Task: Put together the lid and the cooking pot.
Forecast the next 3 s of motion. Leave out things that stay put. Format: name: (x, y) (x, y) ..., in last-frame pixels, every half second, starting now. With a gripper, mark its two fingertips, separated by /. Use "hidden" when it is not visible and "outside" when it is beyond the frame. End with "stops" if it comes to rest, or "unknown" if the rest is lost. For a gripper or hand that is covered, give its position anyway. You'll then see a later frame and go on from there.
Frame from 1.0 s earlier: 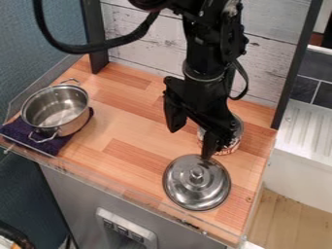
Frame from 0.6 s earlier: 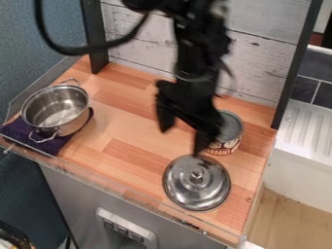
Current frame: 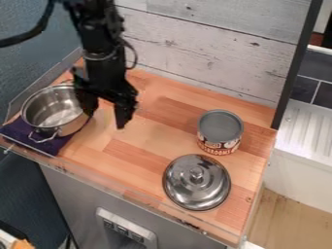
steel cooking pot: (56, 111) (60, 113) (81, 120) (102, 128) (116, 136) (122, 147) (128, 157)
black robot gripper: (90, 115)/(120, 128) (81, 110)/(109, 122) (102, 120)/(121, 127) (122, 129)/(133, 132) (135, 139)/(144, 142) (139, 150)/(155, 159) (142, 161)/(166, 176)

